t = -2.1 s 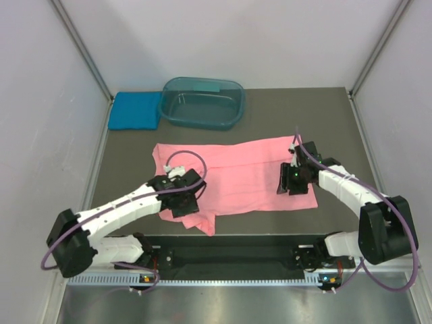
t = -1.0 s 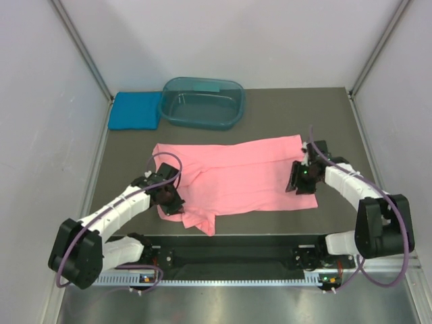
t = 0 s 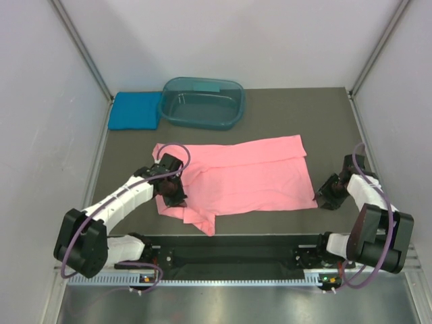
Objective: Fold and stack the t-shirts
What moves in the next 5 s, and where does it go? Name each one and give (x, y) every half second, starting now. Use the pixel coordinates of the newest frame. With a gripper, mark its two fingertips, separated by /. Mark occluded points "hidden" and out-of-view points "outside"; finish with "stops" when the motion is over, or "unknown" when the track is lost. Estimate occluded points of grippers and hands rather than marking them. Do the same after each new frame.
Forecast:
pink t-shirt: (232, 179) (232, 179) (232, 180) (232, 180) (231, 180) (230, 173) (230, 168) stops
robot's left gripper: (186, 206)/(186, 206) (183, 204)/(183, 204) (174, 209)/(174, 209) (164, 216)/(164, 216) (161, 218)/(161, 218) (168, 191)/(168, 191) (163, 167)/(163, 167) (165, 159)/(165, 159) stops
robot's right gripper: (315, 200)/(322, 206) (314, 204)/(316, 205) (317, 205)/(317, 205) (317, 205)/(317, 205) (318, 205)/(318, 205) (314, 181)/(314, 181) (309, 169)/(309, 169) (308, 163)/(308, 163) (306, 161)/(306, 161) (305, 159)/(306, 160) (302, 156)/(305, 157)

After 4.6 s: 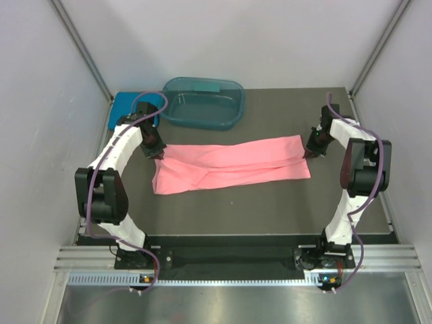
robot's left gripper: (162, 158)/(162, 158) (162, 157)/(163, 157) (161, 153)/(171, 146) (158, 176)/(170, 168) (158, 175)/(165, 170) (158, 173)/(165, 168) (158, 174)/(165, 169) (163, 181)/(166, 180) (161, 183)/(163, 181) (147, 179)/(158, 171) (158, 189)/(167, 179)
robot's right gripper: (305, 158)/(305, 158) (301, 153)/(307, 156) (295, 141)/(305, 144) (236, 154)/(247, 154) (195, 176)/(206, 175) (188, 184)/(198, 184) (194, 178)/(197, 178) (198, 178)/(202, 179) (230, 160)/(243, 159) (284, 146)/(300, 148) (300, 161)/(313, 164)

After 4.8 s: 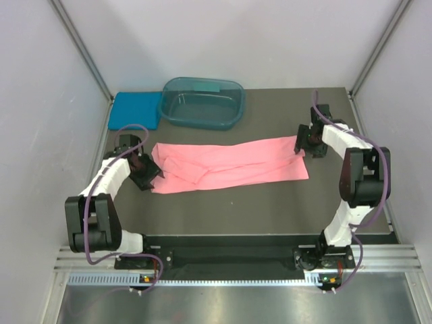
pink t-shirt: (228, 165) (228, 165) (228, 165) (228, 164) (228, 164) (228, 164) (222, 166) (210, 168) (205, 169) stops
robot's left gripper: (154, 187)/(163, 177) (159, 187)/(167, 178) (159, 187)/(167, 179) (156, 190)/(167, 177) (155, 196)/(164, 182) (157, 196)/(164, 185) (156, 189)/(156, 189) (127, 184)/(135, 172) (183, 169)/(195, 163) (265, 175)/(278, 178) (281, 186)/(292, 191)
robot's right gripper: (297, 153)/(312, 156) (301, 166)/(314, 170) (300, 158)/(305, 160) (297, 156)/(303, 158) (293, 136)/(307, 139) (287, 138)/(301, 139) (287, 138)/(301, 140) (268, 142)/(283, 141) (266, 137)/(280, 136) (302, 149)/(316, 155) (323, 152)/(337, 160)

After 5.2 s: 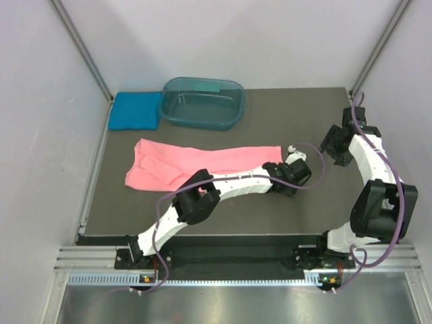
pink t-shirt: (205, 169) (205, 169) (205, 170) (205, 176) (205, 196) (205, 203) (205, 203) (205, 203) (205, 203) (209, 202) (221, 201)
robot's left gripper: (280, 187)/(290, 192) (277, 186)/(287, 191) (280, 189)/(280, 189) (272, 207)/(272, 207) (263, 259)/(263, 259) (234, 258)/(245, 271) (212, 170)/(227, 171) (176, 148)/(189, 143) (166, 152)/(178, 145) stops
robot's right gripper: (321, 154)/(335, 163) (319, 156)/(333, 164) (318, 156)/(332, 164) (312, 156)/(327, 163) (283, 158)/(298, 160) (246, 149)/(259, 148) (214, 152)/(225, 149) (192, 159)/(198, 157) (186, 158)/(189, 157) (190, 158)/(190, 157) (225, 155)/(225, 155)

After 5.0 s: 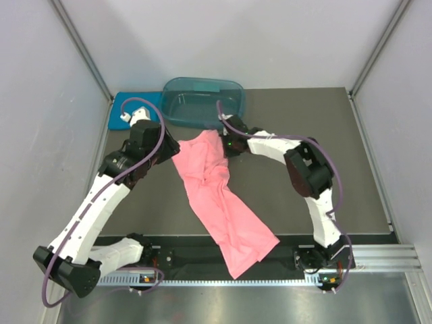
pink t-shirt: (221, 201) (239, 199) (255, 197) (257, 197) (257, 197) (257, 197) (260, 193) (269, 175) (273, 168) stops
teal plastic bin: (202, 103) (202, 103) (202, 103) (202, 103) (202, 103) (202, 103) (202, 103) (202, 103) (192, 103) (187, 102) (187, 102)
robot's left gripper: (166, 151)/(178, 145) (184, 147)/(195, 141) (217, 137)/(229, 135) (247, 129)/(260, 131) (248, 134)/(255, 137) (251, 138)/(257, 140) (261, 128)/(261, 128) (264, 109)/(264, 109) (256, 103)/(256, 103) (248, 101)/(263, 98) (262, 101)/(277, 100)
robot's right gripper: (225, 155)/(225, 155) (263, 159)/(263, 159) (294, 168)/(295, 168) (301, 151)/(310, 155) (298, 144)/(307, 148) (298, 145)/(305, 148) (303, 139)/(303, 139) (308, 111)/(308, 111) (307, 108)/(307, 108) (307, 102)/(310, 103) (309, 119)/(320, 125)

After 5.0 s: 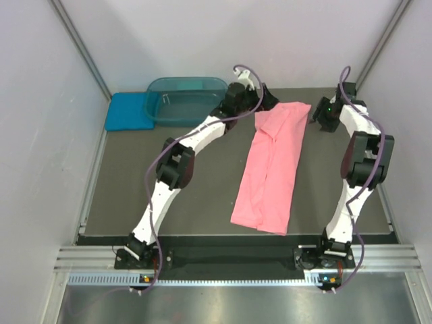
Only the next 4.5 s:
pink t-shirt: (273, 167) (273, 167) (273, 167) (273, 167) (273, 167) (272, 168) (271, 166) (273, 158) (274, 149) (275, 146)
robot's left gripper: (264, 102)/(279, 101) (273, 145)/(285, 149) (225, 201)/(240, 202) (225, 214)/(236, 213) (230, 219)/(238, 217) (231, 220)/(231, 220) (224, 225)/(224, 225) (240, 178)/(240, 178) (248, 156)/(248, 156) (253, 146)/(253, 146)
robot's right gripper: (309, 123)/(320, 129) (291, 165)/(304, 170) (279, 210)/(290, 215) (281, 222)/(289, 226) (281, 226)/(288, 230) (283, 229)/(283, 230) (282, 236)/(282, 236) (283, 202)/(283, 202) (289, 173)/(289, 173) (293, 160)/(293, 160)

